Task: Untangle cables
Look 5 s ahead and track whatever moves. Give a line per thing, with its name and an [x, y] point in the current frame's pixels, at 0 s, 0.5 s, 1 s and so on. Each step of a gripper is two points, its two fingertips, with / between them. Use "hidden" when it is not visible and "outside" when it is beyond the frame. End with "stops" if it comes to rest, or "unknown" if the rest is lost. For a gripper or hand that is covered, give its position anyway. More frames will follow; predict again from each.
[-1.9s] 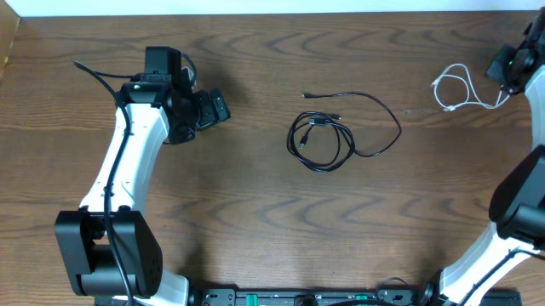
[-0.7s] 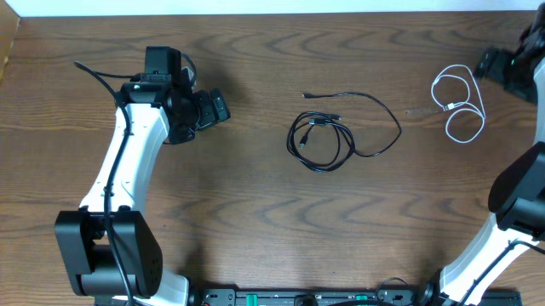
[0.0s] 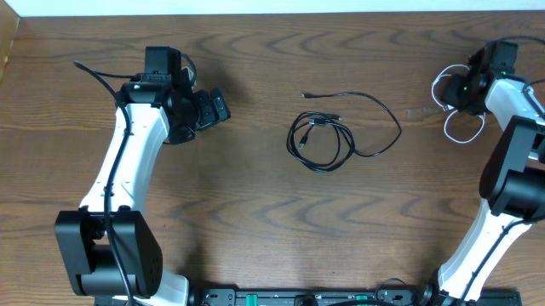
white cable: [460, 104] [477, 124] stops
black USB cable: [342, 130] [342, 130] [342, 130] [335, 126] [327, 121] [319, 116] [320, 119] [321, 122] [322, 128] stops
thin black cable: [320, 141] [320, 141] [320, 141] [313, 139] [307, 138] [300, 136] [297, 137] stops
robot's right gripper: [453, 98]/[453, 98] [474, 125]/[474, 125] [449, 78]/[468, 84] [386, 109]/[399, 117] [367, 156]/[373, 165] [334, 105]/[334, 105] [312, 88]/[312, 88] [340, 118]/[365, 122] [353, 106]/[353, 106] [315, 115]/[325, 115] [319, 141]/[328, 145]

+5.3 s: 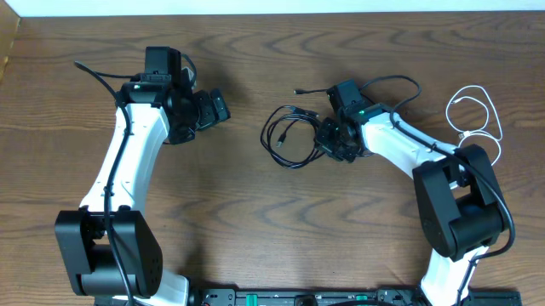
thin black cable: [295, 138] [291, 137] [293, 141] [293, 152] [296, 155] [299, 159] stops
robot's right gripper: [317, 148]/[323, 152] [319, 149]/[319, 149] [326, 128]/[326, 128] [306, 132]/[306, 132] [308, 138]/[308, 138] [325, 133]/[325, 133] [320, 139]/[332, 137] [290, 147]/[307, 136] [272, 158]/[288, 147] [264, 176]/[273, 171] [267, 185]/[274, 180]

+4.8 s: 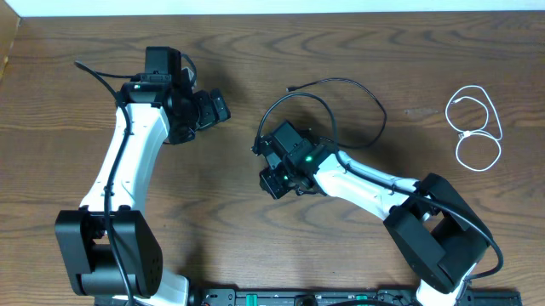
black USB cable: [328, 136] [328, 136] [328, 136] [328, 136] [328, 136] [328, 136] [328, 136] [328, 136] [329, 128] [334, 129] [341, 143]
thin black cable: [300, 160] [300, 160] [300, 160] [300, 160] [300, 160] [300, 160] [299, 160] [299, 160] [302, 144] [305, 134] [309, 134]
robot's left gripper: [193, 128]/[228, 112] [193, 128]/[228, 112] [193, 128]/[228, 112] [193, 128]/[228, 112] [193, 128]/[228, 112] [193, 128]/[228, 112] [193, 128]/[228, 112] [193, 128]/[228, 112] [193, 128]/[228, 112] [193, 127]/[228, 112] [200, 119]/[232, 103]
robot's right gripper: [262, 186]/[270, 180] [275, 151]/[275, 151] [318, 132]/[328, 129] [324, 139]/[349, 129] [307, 150]/[317, 144] [305, 149]/[305, 148] [308, 146]/[309, 145] [300, 152]/[300, 152] [298, 142]/[298, 142] [309, 101]/[309, 101] [318, 99]/[318, 99]

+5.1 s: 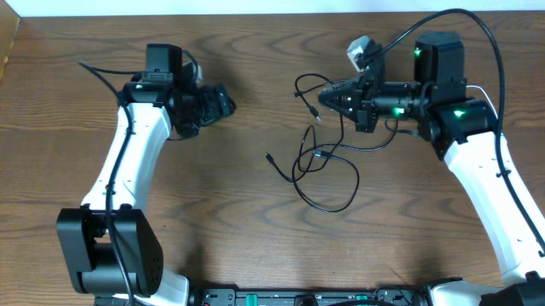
black USB cable: [342, 144] [342, 144] [342, 144] [342, 144] [342, 144] [343, 144] [344, 142] [346, 133] [340, 138] stops
thin black cable: [310, 133] [319, 132] [326, 133] [327, 133] [327, 133] [324, 128] [318, 118] [307, 117] [293, 134] [282, 140] [267, 130]
robot's left gripper: [205, 119]/[235, 106] [251, 132]/[279, 128] [279, 137]/[307, 134] [309, 153]/[334, 150] [319, 150]/[334, 149] [318, 144]/[320, 144] [304, 91]/[306, 91] [280, 66]/[282, 66] [279, 69]/[281, 69] [265, 72]/[267, 72] [235, 40]/[238, 40]
robot's right gripper: [321, 98]/[321, 98] [342, 90]/[342, 90] [361, 92]/[361, 92] [363, 92]/[363, 92] [363, 92]/[363, 92] [364, 98]/[364, 98] [352, 114]/[352, 114] [337, 131]/[337, 131] [343, 153]/[352, 152] [336, 145]/[350, 143] [319, 142]/[328, 142]

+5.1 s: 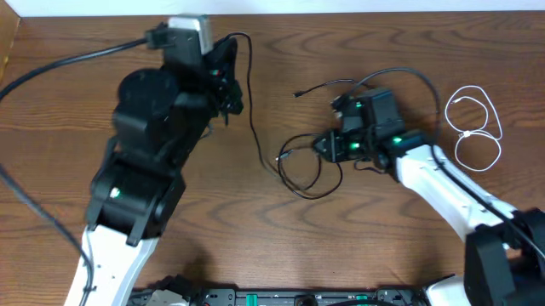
white cable: [475, 128] [475, 128] [475, 128] [475, 128] [475, 128] [475, 128] [475, 128] [476, 128] [480, 129] [491, 133] [492, 133]
black USB cable: [336, 138] [336, 138] [336, 138] [326, 128] [332, 116] [347, 111] [363, 110] [389, 105] [443, 96] [445, 108] [446, 107]
thin black cable: [263, 128] [256, 134] [256, 134] [255, 149] [258, 160] [259, 159] [259, 157] stops
robot's left gripper: [230, 41]/[232, 41] [222, 44]/[224, 44] [221, 48]/[223, 48] [236, 95]/[238, 95] [246, 113]/[247, 113] [264, 135]/[268, 135] [235, 134]/[272, 129] [225, 132]/[262, 126] [225, 132]/[262, 126] [225, 132]/[262, 126] [216, 126]/[253, 119]
robot's right gripper: [310, 147]/[320, 146] [279, 174]/[288, 172] [278, 180]/[278, 180] [268, 156]/[268, 156] [305, 112]/[305, 112] [338, 129]/[338, 129] [345, 124]/[345, 124] [400, 55]/[400, 55] [471, 53]/[471, 53] [422, 59]/[457, 59] [355, 83]/[381, 79]

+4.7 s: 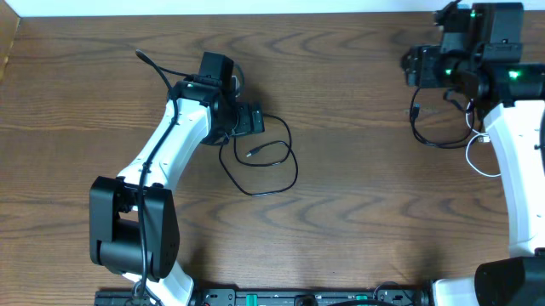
thin black cable: [260, 155] [260, 155] [260, 155] [260, 155] [261, 155] [266, 157] [272, 159] [300, 152] [362, 131] [425, 110] [422, 112]
robot's left gripper: [226, 131]/[262, 124] [204, 129]/[242, 122] [181, 135]/[218, 124] stops
robot's right gripper: [398, 62]/[428, 61] [325, 99]/[345, 95] [277, 144]/[294, 136] [279, 154]/[293, 144] [293, 150]/[293, 150] [297, 155]/[305, 151] [302, 158]/[302, 158] [328, 103]/[328, 103] [454, 39]/[454, 39] [476, 54]/[478, 55] [431, 61]/[482, 71]

